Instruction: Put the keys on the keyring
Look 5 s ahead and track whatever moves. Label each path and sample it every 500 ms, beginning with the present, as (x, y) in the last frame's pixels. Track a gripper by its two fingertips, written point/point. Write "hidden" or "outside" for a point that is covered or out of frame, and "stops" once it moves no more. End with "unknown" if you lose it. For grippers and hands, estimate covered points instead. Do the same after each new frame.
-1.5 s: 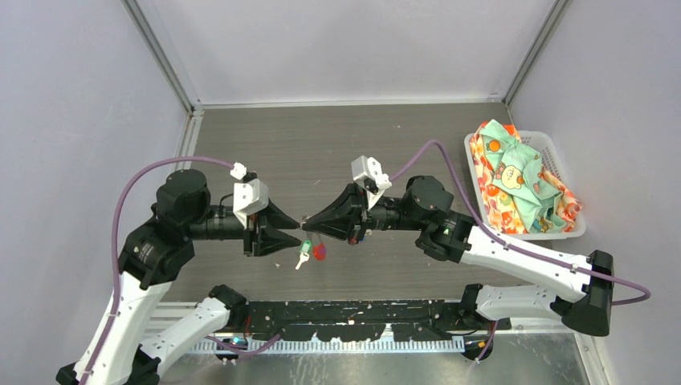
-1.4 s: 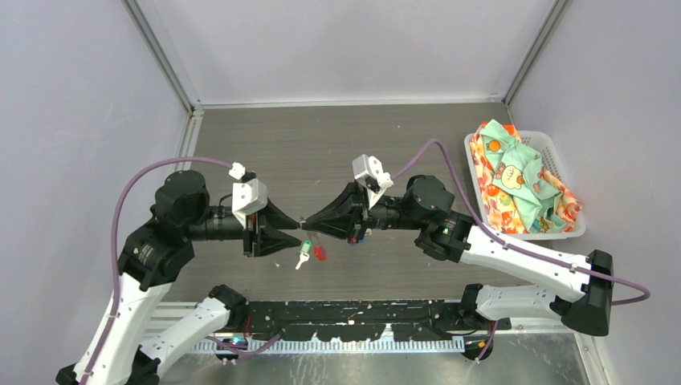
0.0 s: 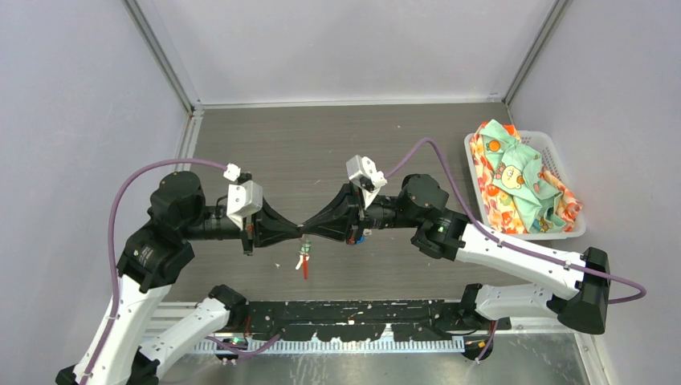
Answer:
robot's left gripper: (303, 229)/(303, 230) (303, 225)/(303, 231) (303, 227)/(303, 228) (298, 225)/(298, 226) (294, 229)/(294, 230) (293, 238)/(293, 239) (295, 230)/(295, 231) stops
robot's right gripper: (300, 228)/(300, 228) (300, 228)/(300, 228) (300, 229)/(300, 225) (325, 233)/(325, 217) (325, 230)/(326, 216) (317, 227)/(319, 213) (309, 234)/(310, 218) (301, 234)/(302, 222) (295, 230)/(295, 227) (299, 228)/(299, 228) (301, 221)/(301, 221)

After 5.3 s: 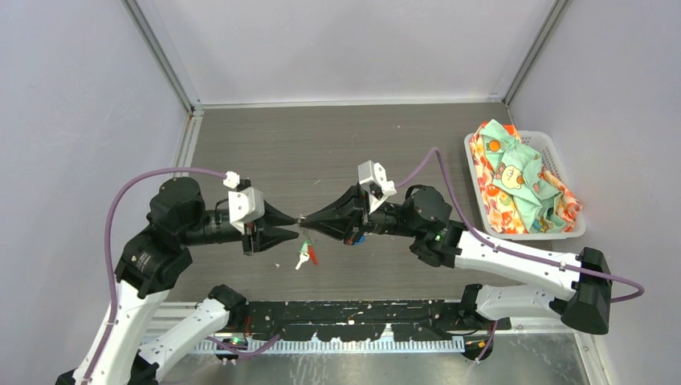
robot's left gripper: (298, 222)/(300, 232) (300, 220)/(302, 231) (301, 225)/(301, 230) (300, 222)/(301, 227) (301, 221)/(302, 224) (293, 207)/(299, 228) (298, 220)/(300, 229) (301, 227)/(301, 227) (299, 225)/(299, 226) stops
robot's right gripper: (301, 220)/(301, 220) (302, 222)/(302, 222) (301, 225)/(301, 225) (300, 224)/(300, 224) (299, 223)/(299, 223) (299, 225)/(299, 225) (299, 226)/(299, 226) (300, 225)/(300, 225) (306, 228)/(306, 216) (308, 227)/(309, 210) (297, 238)/(297, 225)

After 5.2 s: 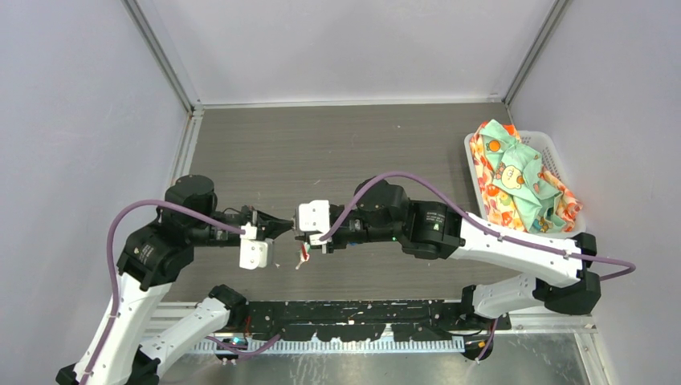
metal keyring holder with red handle: (301, 240) (299, 241) (306, 248) (307, 257) (306, 258) (303, 254) (301, 257) (299, 251) (301, 248) (304, 247) (312, 242)
robot's left gripper: (294, 224)/(294, 225) (293, 225)/(293, 226) (293, 222)/(293, 242) (294, 225)/(295, 238) (298, 232)/(298, 241) (299, 235)/(299, 241) (298, 237)/(298, 238) (295, 231)/(295, 232) (293, 231)/(293, 232) (293, 231)/(293, 232) (292, 231)/(292, 239)
robot's right gripper: (297, 236)/(297, 226) (297, 227)/(297, 227) (303, 232)/(303, 232) (307, 234)/(307, 234) (305, 237)/(305, 237) (303, 238)/(303, 238) (301, 240)/(301, 236) (298, 235)/(298, 219) (299, 238)/(298, 226) (295, 232)/(295, 232) (307, 227)/(307, 227)

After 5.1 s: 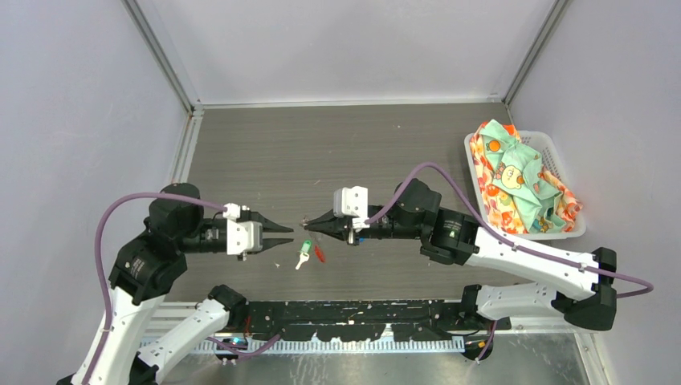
metal keyring holder with red handle: (314, 240) (305, 257) (306, 253) (310, 254) (304, 247) (304, 247) (303, 247) (303, 243) (311, 232) stops
robot's left gripper: (294, 231)/(294, 238) (299, 227)/(299, 233) (301, 229)/(301, 233) (301, 233)/(301, 234) (299, 229)/(300, 230) (298, 228)/(298, 229) (298, 227)/(299, 228) (298, 223)/(299, 231) (296, 221)/(297, 232) (302, 219)/(303, 228) (306, 221)/(306, 234)
robot's right gripper: (305, 226)/(305, 226) (302, 232)/(302, 232) (302, 230)/(302, 230) (300, 231)/(300, 231) (297, 225)/(298, 206) (300, 231)/(300, 219) (297, 226)/(297, 222) (300, 221)/(300, 221) (306, 210)/(306, 210) stops

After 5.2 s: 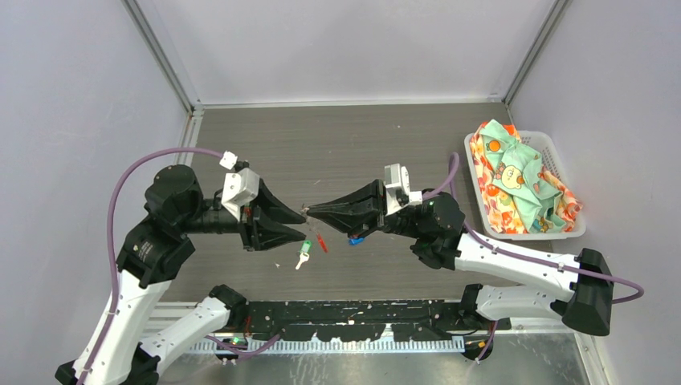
metal keyring holder with red handle: (316, 229) (314, 230) (317, 230) (313, 232) (306, 237) (308, 239) (317, 240) (318, 239) (310, 235) (309, 240) (314, 245)
robot's left gripper: (306, 220)/(306, 234) (305, 221)/(306, 231) (311, 216)/(311, 226) (307, 210)/(308, 230) (307, 211)/(309, 222) (308, 213)/(308, 220) (307, 218)/(306, 224) (307, 213)/(306, 226) (305, 215)/(305, 216) (302, 221)/(303, 222) (303, 224)/(303, 225)
robot's right gripper: (308, 208)/(308, 208) (308, 208)/(308, 208) (304, 208)/(304, 208) (307, 208)/(307, 208) (311, 211)/(311, 211) (312, 214)/(312, 214) (313, 216)/(313, 216) (309, 216)/(309, 216) (308, 215)/(308, 215) (306, 205)/(306, 189) (311, 230)/(309, 220)

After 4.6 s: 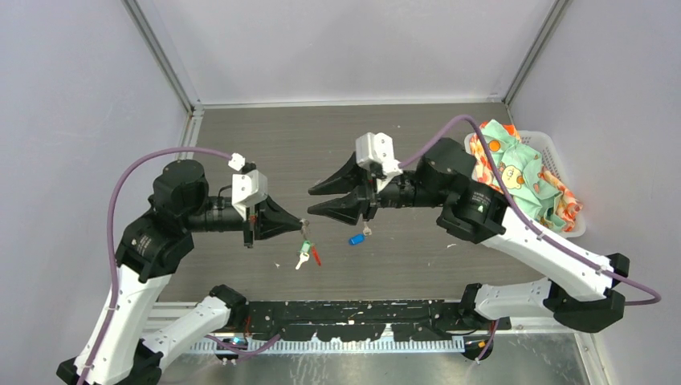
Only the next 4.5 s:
robot's left gripper: (302, 223)/(302, 223) (303, 226)/(303, 227) (304, 230)/(304, 231) (304, 230)/(304, 231) (304, 230)/(304, 231) (297, 227)/(298, 239) (307, 220)/(308, 230) (307, 217)/(308, 229) (306, 225)/(306, 230) (305, 223)/(305, 223)
robot's right gripper: (308, 207)/(308, 191) (312, 232)/(311, 222) (311, 230)/(310, 223) (306, 226)/(305, 220) (305, 225)/(305, 225) (312, 220)/(312, 220) (311, 213)/(311, 213) (309, 215)/(309, 215) (306, 220)/(306, 220) (305, 221)/(305, 221)

